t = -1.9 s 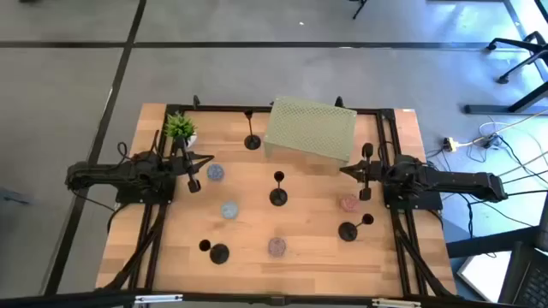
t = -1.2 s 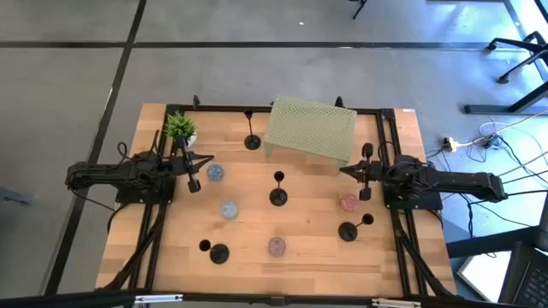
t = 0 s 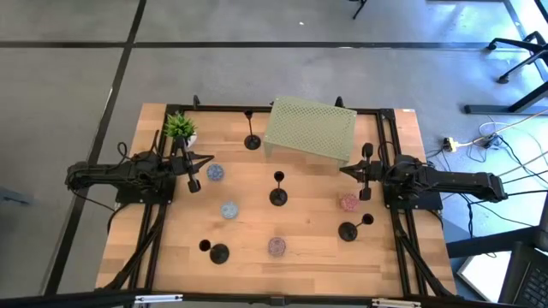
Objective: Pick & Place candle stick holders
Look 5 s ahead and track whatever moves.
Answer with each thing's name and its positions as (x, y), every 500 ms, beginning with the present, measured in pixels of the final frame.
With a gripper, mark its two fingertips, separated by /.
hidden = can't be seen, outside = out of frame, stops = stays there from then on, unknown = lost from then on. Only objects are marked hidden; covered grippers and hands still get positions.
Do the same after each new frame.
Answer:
robot's right gripper: (340, 169)/(340, 169) (340, 169)/(340, 169) (340, 169)/(340, 169) (340, 169)/(340, 169) (340, 169)/(340, 169) (340, 169)/(340, 169) (340, 169)/(340, 169) (340, 169)/(340, 169) (341, 177)/(341, 177) (342, 169)/(342, 169) (347, 157)/(348, 152)

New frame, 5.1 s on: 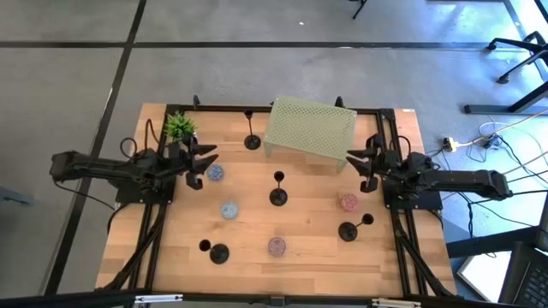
black candlestick holder: (252, 133) (252, 133) (252, 133) (252, 133) (252, 133) (252, 132) (251, 126) (247, 122) (260, 110) (283, 93) (286, 87)
robot's left gripper: (218, 147)/(219, 156) (233, 134)/(238, 144) (240, 123)/(247, 131) (247, 117)/(253, 124) (248, 113)/(255, 119) (252, 115)/(254, 116) (252, 111)/(253, 112) (242, 110)/(243, 111) (258, 92)/(260, 94) (288, 72)/(289, 74) (287, 66)/(289, 67)

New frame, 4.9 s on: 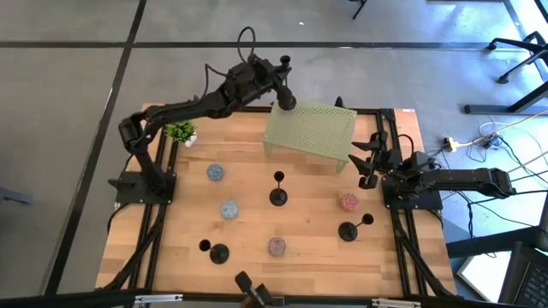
robot's left gripper: (289, 66)/(290, 67) (285, 66)/(287, 67) (288, 71)/(290, 73) (288, 73)/(291, 75) (289, 72)/(293, 78) (282, 69)/(288, 79) (270, 80)/(276, 92) (255, 144)/(255, 156) (259, 185)/(258, 197) (276, 185)/(276, 196) (287, 186)/(287, 191)

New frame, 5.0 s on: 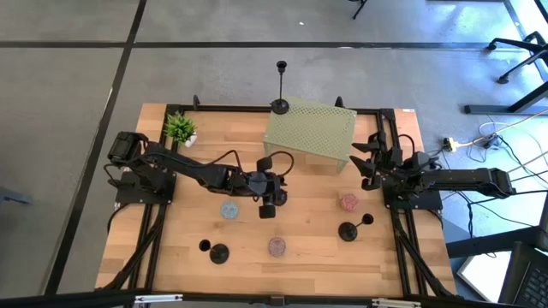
black candlestick holder: (278, 190) (286, 183) (308, 153) (305, 113) (303, 106) (301, 100) (301, 102) (301, 103) (309, 98) stops
robot's left gripper: (287, 186)/(287, 191) (296, 183)/(297, 183) (315, 150)/(315, 150) (308, 100)/(308, 101) (306, 92)/(306, 93) (303, 90)/(304, 90) (304, 93)/(305, 94) (304, 92)/(305, 93) (302, 90)/(305, 93) (306, 95)/(309, 99) (308, 112)/(310, 116)

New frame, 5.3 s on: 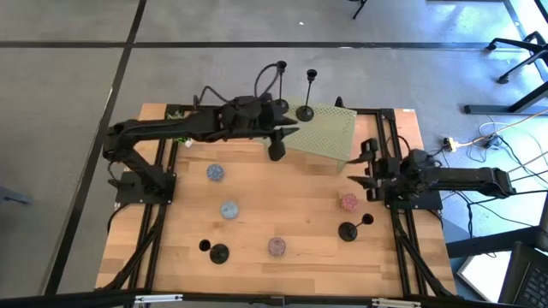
black candlestick holder: (355, 228) (355, 228) (355, 228) (355, 228) (351, 222) (346, 212) (340, 203) (342, 151) (330, 120) (330, 104) (328, 100)
robot's left gripper: (296, 124)/(298, 130) (276, 147)/(277, 153) (276, 161)/(276, 167) (275, 166)/(275, 173) (275, 167)/(275, 174) (275, 167)/(275, 174) (273, 161)/(273, 167) (255, 139)/(255, 143) (250, 144)/(250, 146) (249, 151)/(250, 154) (248, 152)/(248, 155)
robot's right gripper: (347, 176)/(346, 163) (349, 193)/(345, 181) (362, 213)/(355, 204) (370, 224)/(361, 215) (359, 232)/(350, 223) (348, 226)/(347, 224) (334, 193)/(333, 192) (335, 131)/(336, 130) (326, 98)/(327, 97) (327, 82)/(328, 81) (326, 80)/(327, 80)

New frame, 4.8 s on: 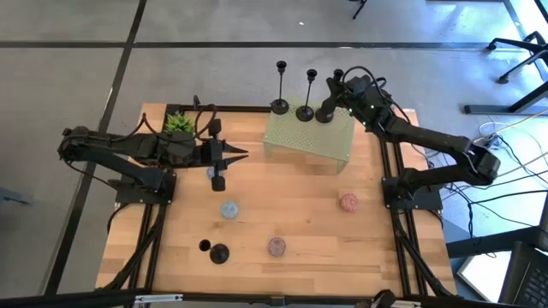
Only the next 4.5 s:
robot's left gripper: (248, 152)/(248, 155) (248, 152)/(248, 155) (248, 152)/(248, 155) (248, 152)/(248, 155) (245, 155)/(246, 158) (216, 199)/(215, 201) (202, 233)/(201, 235) (213, 236)/(212, 238) (210, 242)/(209, 243) (212, 241)/(211, 243)
robot's right gripper: (327, 79)/(328, 78) (326, 81)/(327, 80) (324, 84)/(325, 83) (322, 90)/(328, 86) (329, 106)/(337, 99) (318, 166)/(317, 155) (313, 181)/(312, 170) stops

